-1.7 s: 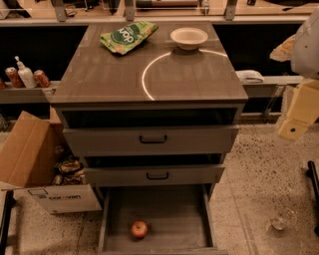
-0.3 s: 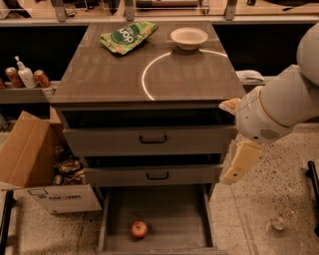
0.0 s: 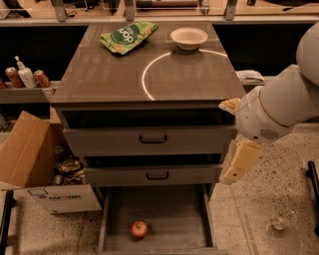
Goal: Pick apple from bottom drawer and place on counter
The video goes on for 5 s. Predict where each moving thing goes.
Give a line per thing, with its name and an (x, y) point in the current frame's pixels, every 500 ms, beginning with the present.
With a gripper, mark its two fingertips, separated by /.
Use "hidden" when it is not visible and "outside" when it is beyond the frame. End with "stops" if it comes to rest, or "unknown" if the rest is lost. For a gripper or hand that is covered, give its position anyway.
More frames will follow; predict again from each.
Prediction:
robot gripper with yellow fingers: (219, 105)/(222, 182) (210, 116)/(215, 192) (192, 134)/(200, 205) (190, 140)/(198, 208) (184, 151)/(192, 215) (178, 163)/(185, 223) (176, 168)/(183, 227) (173, 175)/(181, 231) (169, 183)/(178, 236) (166, 190)/(175, 240) (163, 194)/(171, 242)

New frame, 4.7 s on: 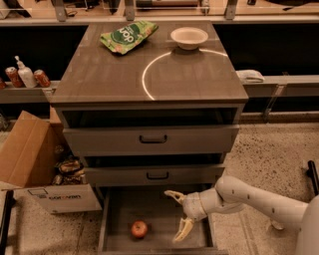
robot gripper with yellow fingers: (165, 192)/(174, 242) (162, 195)/(169, 242) (158, 197)/(165, 242) (155, 199)/(160, 242) (152, 200)/(155, 242) (148, 201)/(150, 243) (145, 202)/(145, 244) (142, 204)/(143, 246) (140, 206)/(140, 246) (137, 210)/(138, 244) (135, 218)/(136, 239)

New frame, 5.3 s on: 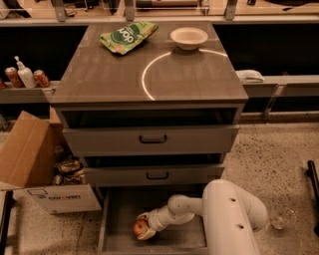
red apple: (142, 228) (150, 225) (156, 222) (161, 219) (165, 217) (161, 212) (158, 205) (161, 198) (180, 181) (200, 161) (207, 149)
robot gripper with yellow fingers: (137, 218)/(138, 238) (144, 215)/(147, 237) (149, 212)/(154, 235) (153, 209)/(159, 232) (157, 207)/(164, 230) (151, 202)/(159, 227) (148, 194)/(157, 221) (151, 186)/(160, 213) (169, 169)/(176, 198) (189, 148)/(195, 177) (196, 135)/(202, 165)

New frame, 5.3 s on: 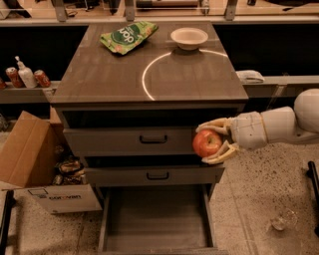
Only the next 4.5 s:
red apple: (207, 143) (211, 118) (214, 95) (205, 80) (197, 74) (188, 72) (179, 70) (177, 70) (175, 71) (174, 71)
robot gripper with yellow fingers: (196, 130)/(202, 160) (200, 105)/(206, 135) (203, 81)/(207, 112) (197, 67)/(198, 94) (189, 62)/(190, 87) (181, 61)/(182, 84) (173, 60)/(173, 82) (173, 58)/(173, 84) (172, 56)/(172, 85) (172, 55)/(171, 87)

